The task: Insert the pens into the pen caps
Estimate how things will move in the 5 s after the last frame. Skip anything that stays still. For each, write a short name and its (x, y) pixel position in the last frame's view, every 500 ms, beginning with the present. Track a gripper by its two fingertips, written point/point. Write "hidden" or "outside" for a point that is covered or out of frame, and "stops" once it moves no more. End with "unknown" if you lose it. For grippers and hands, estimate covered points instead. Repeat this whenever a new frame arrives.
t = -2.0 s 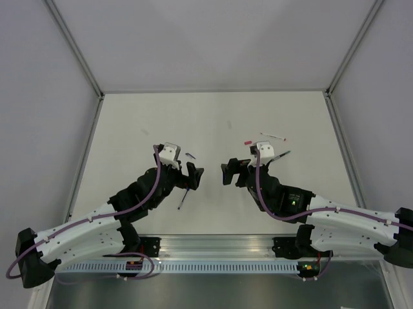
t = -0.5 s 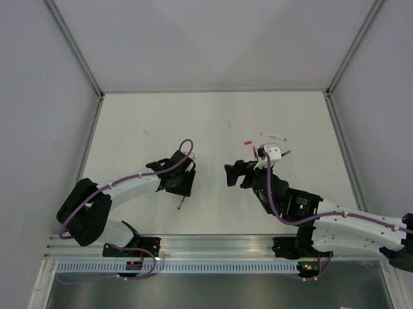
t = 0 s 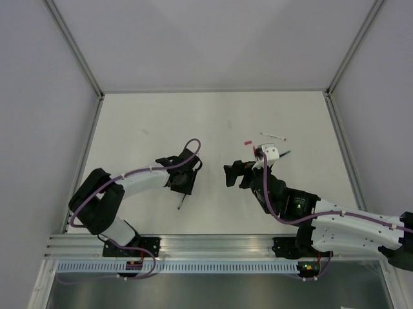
blue pen: (185, 195) (185, 197) (202, 190) (206, 189) (207, 187) (203, 185) (196, 181) (174, 168) (151, 168) stops
robot's left gripper: (183, 192)/(190, 193) (187, 193)/(187, 193) (207, 183)/(207, 183) (208, 186)/(208, 186) (208, 185)/(208, 185) (207, 185)/(211, 189) (205, 187)/(205, 187) (180, 168)/(180, 168) (157, 164)/(157, 164) stops
robot's right gripper: (225, 165)/(248, 162) (222, 167)/(245, 163) (203, 173)/(222, 167) (199, 172)/(214, 167) (204, 172)/(204, 172) (200, 169)/(200, 169) (186, 162)/(204, 157) (192, 122)/(212, 113) (187, 149)/(197, 141) (187, 158)/(194, 151) (187, 159)/(193, 154)

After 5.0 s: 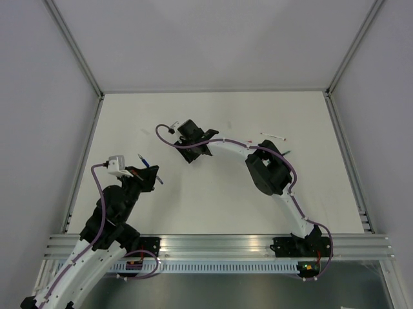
blue pen: (150, 169) (150, 169) (173, 174) (186, 187) (187, 189) stops
blue pen cap: hidden hidden hidden (190, 150) (187, 155) (182, 162) (180, 166) stops
robot's left gripper: (157, 166)/(157, 166) (156, 166)/(156, 166) (181, 172)/(181, 172) (197, 188)/(197, 188) (195, 192)/(195, 192) stops
robot's right gripper: (187, 159)/(193, 154) (189, 157)/(190, 156) (200, 151)/(201, 151) (195, 145)/(196, 144) (179, 154)/(179, 153) (178, 161)/(179, 160) (181, 166)/(181, 165) stops

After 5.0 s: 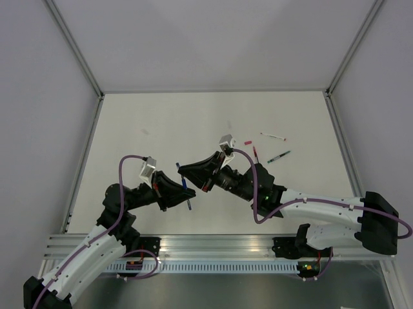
blue pen cap: (179, 169) (181, 173) (181, 176) (181, 176) (180, 175) (180, 174) (181, 174) (181, 174) (181, 178) (181, 181) (185, 181)
robot's right gripper: (179, 169)/(180, 168) (181, 173)/(182, 172) (181, 177)/(182, 176) (183, 180)/(184, 178) (180, 196)/(186, 183) (179, 176)/(190, 159) (172, 167)/(181, 158) (174, 165)/(175, 164) (175, 167)/(176, 167) (175, 171)/(175, 171) (177, 172)/(178, 171)

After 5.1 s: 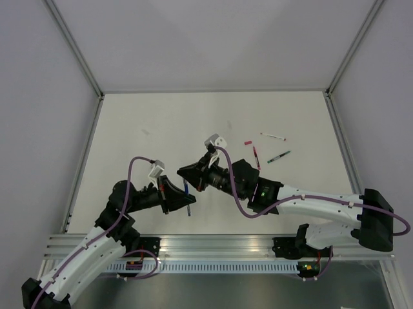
blue pen: (187, 197) (189, 197) (190, 196) (190, 187) (191, 180) (194, 178) (199, 182) (203, 185) (210, 186) stops
blue pen cap: (185, 182) (188, 181) (192, 181) (191, 171) (190, 164) (194, 163) (200, 168) (205, 173) (213, 174) stops
robot's left gripper: (195, 197)/(195, 197) (195, 197)/(195, 197) (197, 196)/(197, 196) (199, 195)/(199, 195) (198, 179)/(198, 179) (202, 179)/(202, 179) (199, 185)/(199, 185) (197, 185)/(201, 184) (199, 184)/(209, 183) (194, 170)/(209, 173) (175, 162)/(191, 164)
robot's right gripper: (178, 172)/(179, 171) (181, 171)/(182, 171) (188, 170)/(188, 170) (192, 168)/(193, 168) (182, 173)/(191, 166) (205, 168)/(224, 159) (240, 164)/(261, 158) (243, 165)/(263, 159) (241, 166)/(262, 159) (250, 127)/(265, 126) (257, 145)/(264, 145)

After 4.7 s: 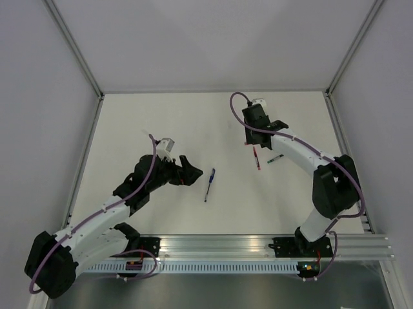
red pen: (257, 158) (257, 158) (256, 158) (253, 160) (228, 167) (197, 171) (192, 170) (182, 166) (172, 164) stops
robot's left gripper: (186, 169)/(201, 171) (172, 161)/(188, 163) (172, 163)/(189, 164) (178, 165)/(194, 168) (193, 169)/(205, 176) (195, 169)/(203, 176) (199, 173)/(199, 173) (187, 170)/(187, 170) (178, 165)/(178, 165) stops
robot's right gripper: (253, 138)/(263, 137) (254, 150)/(260, 149) (254, 154)/(259, 153) (254, 155)/(254, 155) (219, 157)/(219, 157) (195, 165)/(195, 165) (192, 163)/(196, 162) (213, 113)/(232, 112) (219, 116)/(231, 114) (227, 120)/(237, 117) (227, 124)/(234, 122)

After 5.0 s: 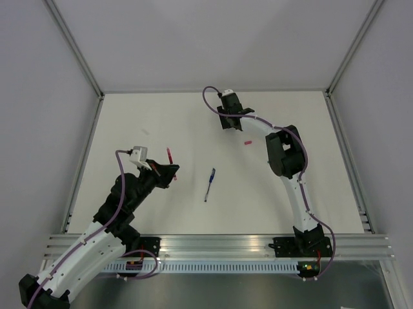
red pen: (172, 164) (172, 164) (172, 165) (182, 171) (190, 178) (186, 183) (184, 185) stops
clear pen cap: hidden hidden hidden hidden hidden (209, 151) (193, 149) (181, 154) (173, 162) stops
robot's left gripper: (177, 165)/(177, 165) (178, 166)/(178, 166) (177, 166)/(177, 166) (191, 173)/(191, 173) (196, 181)/(196, 181) (196, 186)/(196, 186) (192, 189)/(192, 189) stops
robot's right gripper: (227, 124)/(234, 122) (227, 124)/(230, 123) (235, 139)/(237, 139) (228, 149)/(230, 149) (214, 149)/(215, 148) (211, 152)/(212, 151) (196, 145)/(196, 143) (179, 154)/(179, 152) (173, 162)/(173, 160) stops

